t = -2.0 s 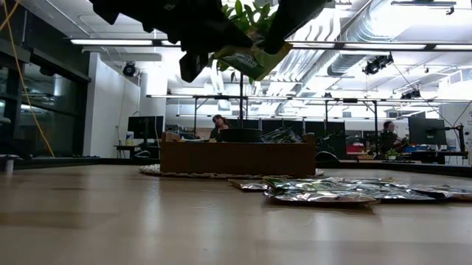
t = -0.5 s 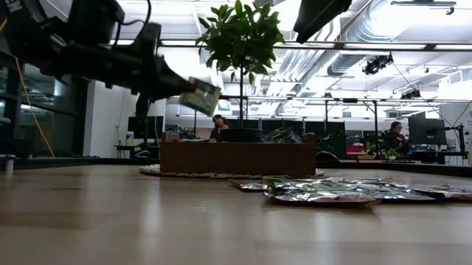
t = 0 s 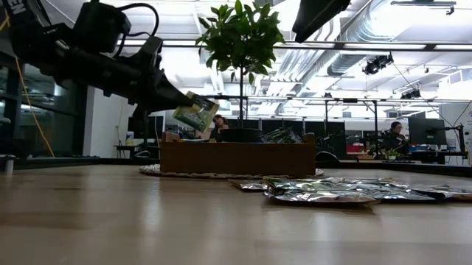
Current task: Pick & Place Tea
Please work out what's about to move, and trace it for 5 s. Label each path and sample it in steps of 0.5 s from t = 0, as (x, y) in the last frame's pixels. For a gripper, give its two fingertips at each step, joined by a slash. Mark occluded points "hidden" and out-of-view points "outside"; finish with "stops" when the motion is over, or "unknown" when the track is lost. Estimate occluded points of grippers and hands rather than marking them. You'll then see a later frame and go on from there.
yellow-green tea packet: (196, 113) (193, 120) (196, 144) stops
robot's left gripper: (194, 95)/(194, 95) (192, 101)/(192, 101) (190, 106)/(193, 98) (202, 75)/(203, 63) (216, 62)/(216, 62) (283, 86)/(283, 86) (276, 135)/(276, 135) (279, 168)/(279, 168) (274, 183)/(274, 183) stops
robot's right gripper: (296, 32)/(299, 42) (296, 32)/(299, 42) (296, 32)/(299, 42) (317, 69)/(327, 78) (337, 111)/(362, 125) (345, 149)/(376, 166) (335, 158)/(368, 179) (330, 156)/(363, 177) (322, 151)/(353, 174) (307, 165)/(339, 189) (314, 172)/(329, 183)

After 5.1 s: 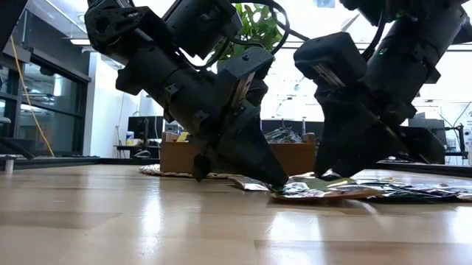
yellow-green tea packet: (313, 184) (310, 184) (308, 175) (325, 124) (336, 87) (342, 58) (324, 60) (305, 63) (299, 71) (294, 79) (288, 88)
orange foil tea packet: (328, 194) (327, 194) (345, 198) stops
robot's left gripper: (272, 185)/(272, 185) (273, 185)/(273, 185) (274, 146)/(274, 145) (270, 100)/(270, 100) (279, 74)/(279, 74) (297, 40)/(297, 31) (298, 54)/(302, 23) (299, 49)/(302, 31) (300, 40)/(300, 39) (299, 47)/(299, 47) (286, 67)/(286, 67)
robot's right gripper: (314, 173)/(325, 182) (319, 176)/(319, 177) (318, 165)/(318, 165) (335, 110)/(335, 110) (328, 42)/(328, 42) (350, 48)/(350, 48) (331, 51)/(331, 51) (312, 49)/(312, 49) (313, 49)/(313, 49) (320, 45)/(316, 53) (345, 34)/(343, 41)

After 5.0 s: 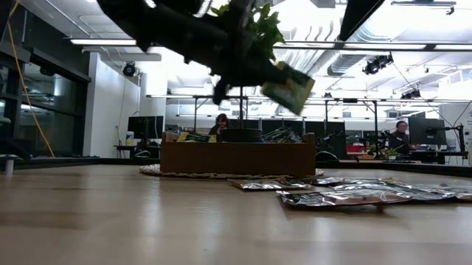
yellow-green tea packet: (288, 88) (218, 99) (206, 123) (201, 131) (196, 134) (192, 136) (188, 138) stops
robot's left gripper: (286, 67)/(286, 67) (217, 83)/(217, 83) (206, 106)/(206, 106) (200, 119)/(200, 119) (201, 117)/(203, 112) (218, 93)/(220, 82) (213, 102)/(213, 101) (216, 85)/(216, 85) (182, 112)/(182, 112) (191, 140)/(191, 140) (198, 135)/(198, 135)
robot's right gripper: (345, 34)/(343, 41) (346, 34)/(343, 39) (346, 33)/(343, 39) (345, 33)/(343, 39) (344, 32)/(341, 38) (341, 29)/(340, 37) (331, 46)/(332, 60) (354, 72)/(349, 91) (344, 73)/(341, 89) (339, 69)/(337, 86) (339, 67)/(337, 85)

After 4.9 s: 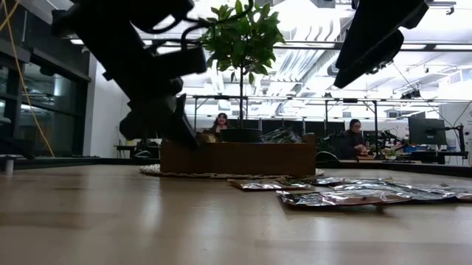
robot's left gripper: (199, 134)/(199, 134) (208, 115)/(208, 115) (210, 90)/(210, 90) (205, 104)/(205, 104) (201, 121)/(201, 121) (201, 122)/(201, 122) (201, 123)/(201, 123) (200, 128)/(200, 128) (200, 127)/(200, 127) (198, 142)/(198, 142) (212, 128)/(212, 128)

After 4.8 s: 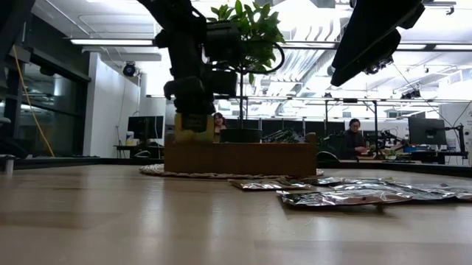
pink tea packet: (268, 185) (268, 185) (268, 185) (268, 185) (268, 185) (268, 185) (271, 184) (284, 180) (290, 180) (287, 173) (293, 121)
shiny foil tea packet: (314, 181) (314, 181) (314, 181) (314, 181) (314, 181) (314, 181) (313, 181) (308, 182) (306, 183) stops
robot's left gripper: (205, 137)/(205, 137) (213, 114)/(213, 114) (219, 92)/(219, 92) (254, 51)/(254, 51) (257, 97)/(257, 97) (266, 131)/(266, 131) (252, 159)/(252, 159) (244, 196)/(244, 195) (242, 199)/(242, 199) (233, 177)/(233, 177) (213, 159)/(213, 159)
robot's right gripper: (335, 67)/(333, 84) (335, 67)/(333, 84) (335, 67)/(335, 85) (323, 76)/(335, 96) (316, 125)/(337, 152) (304, 132)/(325, 157) (302, 151)/(325, 176) (288, 165)/(313, 190) (295, 173)/(306, 184) (303, 174)/(303, 174) (304, 110)/(304, 110)

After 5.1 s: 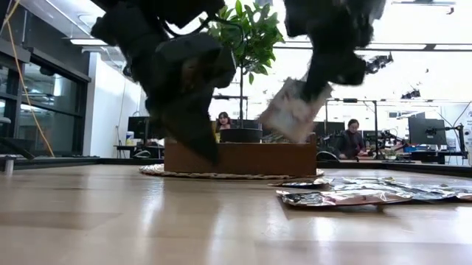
pink tea packet: (294, 109) (283, 84) (255, 91) (249, 118) (245, 131) (240, 141) stops
robot's left gripper: (217, 150)/(217, 150) (188, 104)/(188, 104) (161, 90)/(161, 90) (157, 94)/(157, 94) (157, 94)/(157, 94) (157, 94)/(157, 94) (173, 80)/(173, 80) (215, 104)/(215, 104) (245, 103)/(245, 103) (246, 106)/(246, 106) (245, 107)/(245, 107)
robot's right gripper: (303, 93)/(303, 93) (292, 73)/(292, 73) (263, 81)/(263, 81) (250, 111)/(250, 111) (252, 119)/(252, 119) (252, 118)/(251, 120) (267, 78)/(267, 83) (315, 90)/(316, 95) (327, 140)/(327, 141) (323, 176)/(323, 177) (328, 182)/(328, 182)

